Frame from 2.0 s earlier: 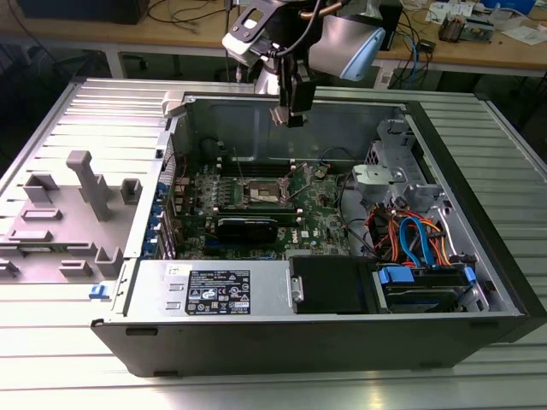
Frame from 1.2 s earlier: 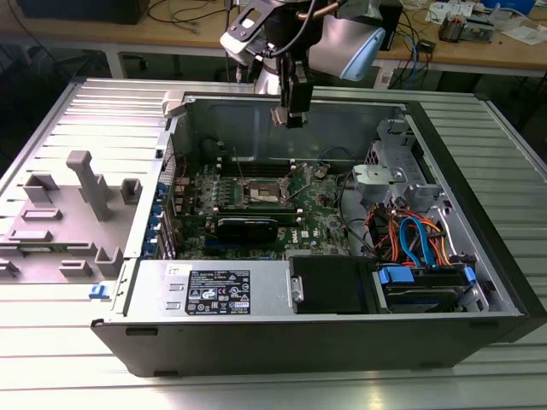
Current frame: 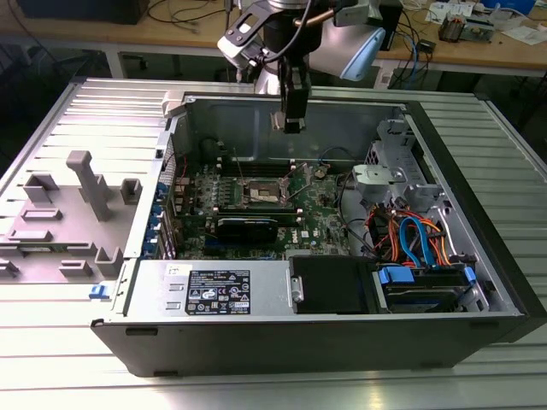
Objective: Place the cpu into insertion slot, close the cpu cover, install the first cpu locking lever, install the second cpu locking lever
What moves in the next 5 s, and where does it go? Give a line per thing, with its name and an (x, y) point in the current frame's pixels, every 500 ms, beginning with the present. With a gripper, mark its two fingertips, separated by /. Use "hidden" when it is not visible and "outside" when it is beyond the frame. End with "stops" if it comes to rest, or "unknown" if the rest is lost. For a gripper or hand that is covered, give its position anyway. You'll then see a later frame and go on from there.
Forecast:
silver CPU chip: (288, 120) (285, 122) (284, 123) (284, 123) (284, 123) (284, 124) (284, 125) (284, 126) (283, 129) stops
gripper: (291, 131)/(288, 114) (287, 133)/(285, 116) (286, 133)/(284, 116) (286, 134)/(284, 116) (286, 134)/(284, 117) (286, 135)/(284, 118) (286, 136)/(284, 119) (286, 138)/(284, 120) (285, 140)/(283, 122) stops

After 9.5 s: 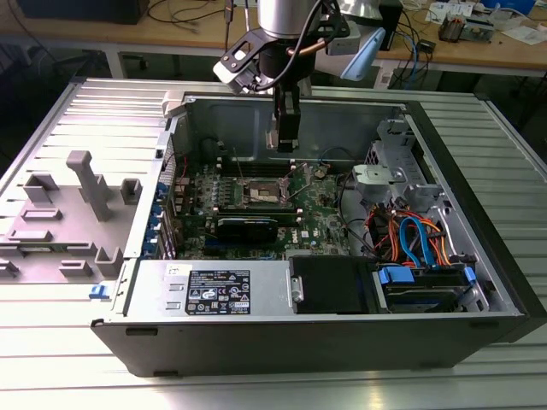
silver CPU chip: (282, 138) (282, 139) (282, 140) (282, 141) (282, 141) (282, 142) (282, 143) (281, 143) (280, 144) (276, 147) (272, 149)
gripper: (284, 150)/(282, 132) (284, 150)/(282, 132) (284, 151)/(282, 133) (284, 152)/(282, 134) (284, 152)/(282, 135) (284, 154)/(282, 136) (284, 154)/(282, 136) (284, 154)/(282, 136) (283, 154)/(283, 137) (274, 157)/(274, 140) (272, 160)/(271, 142)

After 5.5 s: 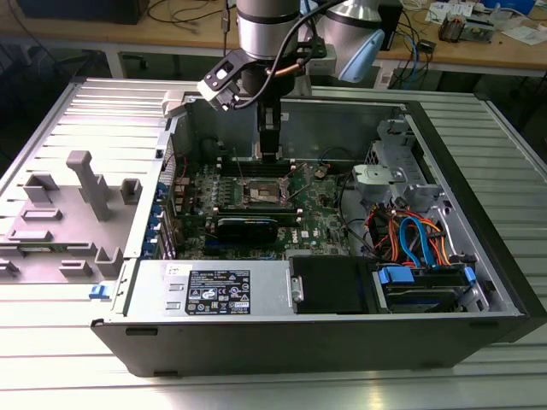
gripper: (269, 161)/(269, 144) (268, 162)/(268, 144) (268, 162)/(268, 144) (268, 162)/(267, 144) (265, 162)/(265, 144) (265, 166)/(265, 149) (267, 168)/(266, 151) stops

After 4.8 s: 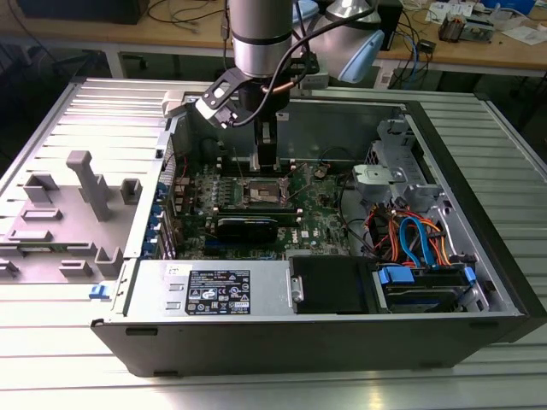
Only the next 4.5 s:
silver CPU chip: (265, 161) (265, 161) (266, 162) (267, 163) (266, 167) (265, 171) (264, 174) (264, 177) stops
gripper: (267, 172)/(265, 154) (267, 172)/(265, 154) (267, 172)/(265, 155) (268, 174)/(267, 156) (268, 178)/(267, 161) (267, 180)/(266, 163) (266, 184)/(265, 167) (265, 189)/(264, 171) (265, 190)/(264, 173) (265, 193)/(264, 176)

